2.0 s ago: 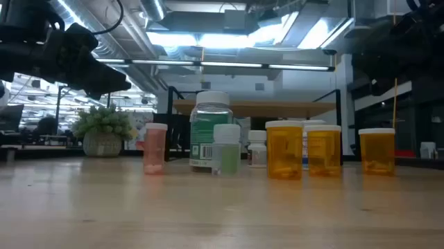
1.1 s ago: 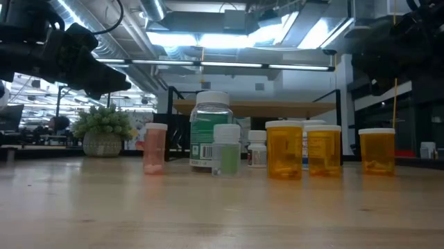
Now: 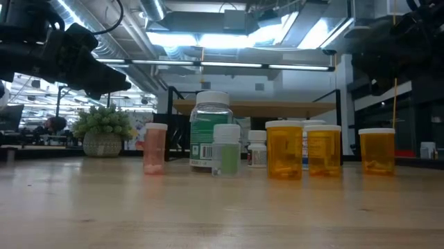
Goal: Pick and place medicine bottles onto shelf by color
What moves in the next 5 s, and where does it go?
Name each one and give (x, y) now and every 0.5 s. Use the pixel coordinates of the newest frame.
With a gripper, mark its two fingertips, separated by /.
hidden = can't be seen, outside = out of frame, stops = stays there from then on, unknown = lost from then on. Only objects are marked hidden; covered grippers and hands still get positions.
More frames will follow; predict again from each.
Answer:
robot's left gripper: (130, 85)/(125, 77) (130, 84)/(125, 77) (133, 73)/(131, 66) (133, 47)/(132, 40) (133, 43)/(132, 34) (137, 51)/(135, 41) (138, 53)/(135, 44) (138, 56)/(136, 47) stops
robot's right gripper: (365, 50)/(352, 64) (365, 50)/(352, 64) (365, 50)/(352, 64) (362, 47)/(350, 61) (360, 4)/(350, 19) (354, 57)/(347, 68) (377, 108)/(363, 116) (374, 123)/(358, 133) (387, 131)/(367, 139) (400, 137)/(377, 143) (391, 139)/(373, 142)

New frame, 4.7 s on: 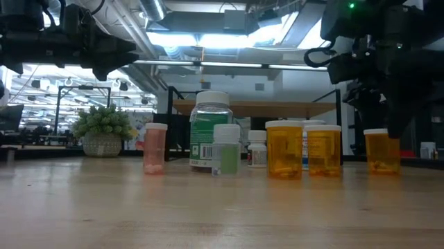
short amber pill bottle: (383, 151) (377, 140) (364, 119) (327, 59) (302, 58) (304, 87) (305, 94) stops
robot's right gripper: (393, 139)/(371, 142) (389, 140)/(374, 142) (379, 102)/(366, 108) (333, 48)/(325, 53) (301, 49)/(304, 48) (302, 87)/(307, 88) (304, 90)/(309, 91) (287, 75)/(294, 77) (294, 7)/(287, 33) (307, 90)/(307, 100) (307, 115)/(312, 121)

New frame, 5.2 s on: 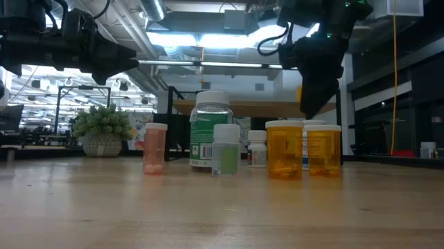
white bottle with blue label: (314, 145) (314, 145) (314, 145) (311, 136) (304, 113) (272, 61) (277, 78) (283, 89) (285, 93) stops
robot's right gripper: (302, 113)/(307, 120) (301, 112)/(307, 119) (301, 114)/(306, 121) (307, 131)/(311, 134) (305, 116)/(305, 118) (266, 37)/(266, 37) (277, 60)/(281, 61) (281, 88)/(285, 91) (277, 87)/(285, 91) (252, 52)/(257, 65) (258, 31)/(255, 50)

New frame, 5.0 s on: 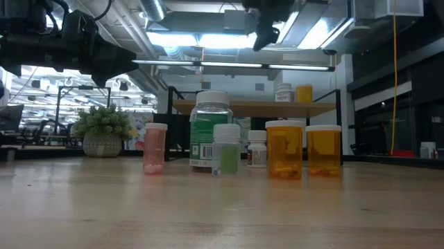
small white medicine bottle: (257, 149) (257, 149) (257, 149) (257, 148) (253, 132) (231, 55) (252, 64) (262, 92) (267, 93) stops
robot's left gripper: (138, 65)/(136, 56) (137, 72)/(135, 64) (137, 75)/(135, 67) (137, 75)/(135, 67) (137, 75)/(135, 67) (150, 37)/(148, 26) (166, 80)/(166, 74) (173, 87)/(172, 81) (173, 87)/(172, 81) (153, 105)/(148, 101) (157, 109)/(151, 108)
robot's right gripper: (258, 31)/(255, 50) (264, 99)/(265, 108) (255, 135)/(258, 136) (253, 140)/(256, 140) (252, 131)/(254, 132) (231, 43)/(232, 45) (251, 57)/(252, 59) (260, 88)/(261, 89) (260, 91)/(262, 92) (257, 36)/(260, 42) outside

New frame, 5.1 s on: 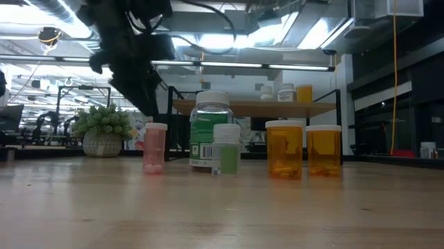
pink pill bottle: hidden hidden hidden (178, 101) (202, 65) (197, 87) (197, 93) stops
robot's left gripper: (157, 116)/(151, 116) (157, 132)/(151, 132) (157, 137)/(154, 137) (186, 81)/(185, 79) (201, 61)/(202, 61) (197, 89)/(198, 88) (195, 89)/(198, 89) (206, 82)/(210, 81) (199, 35)/(197, 27) (166, 22)/(160, 11) (143, 42)/(132, 34)
robot's right gripper: outside outside outside outside outside outside outside outside outside (311, 20)/(309, 35) (333, 76)/(324, 83)

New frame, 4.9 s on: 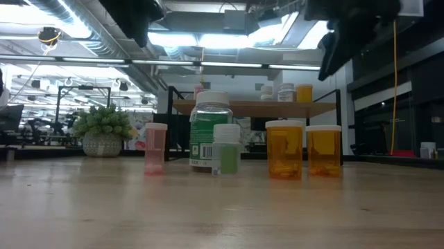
amber pill bottle: (323, 151) (323, 151) (323, 151) (323, 151) (323, 151) (320, 145) (303, 86) (303, 66) (304, 89) stops
robot's left gripper: (144, 46)/(133, 38) (133, 41)/(121, 34) (134, 47)/(123, 40) (137, 48)/(126, 41) (139, 47)/(128, 40) (141, 47)/(131, 40) (141, 47)/(130, 40) (141, 47)/(131, 40) (145, 45)/(135, 38) (149, 42)/(140, 35) (150, 41)/(141, 34)
robot's right gripper: (328, 75)/(321, 81) (333, 87)/(318, 97) (332, 98)/(314, 104) (321, 99)/(306, 106) (326, 135)/(309, 134) (322, 141)/(312, 140) (293, 73)/(293, 70) (296, 56)/(299, 60) (297, 83)/(301, 84) (290, 76)/(301, 77) outside/(277, 34)

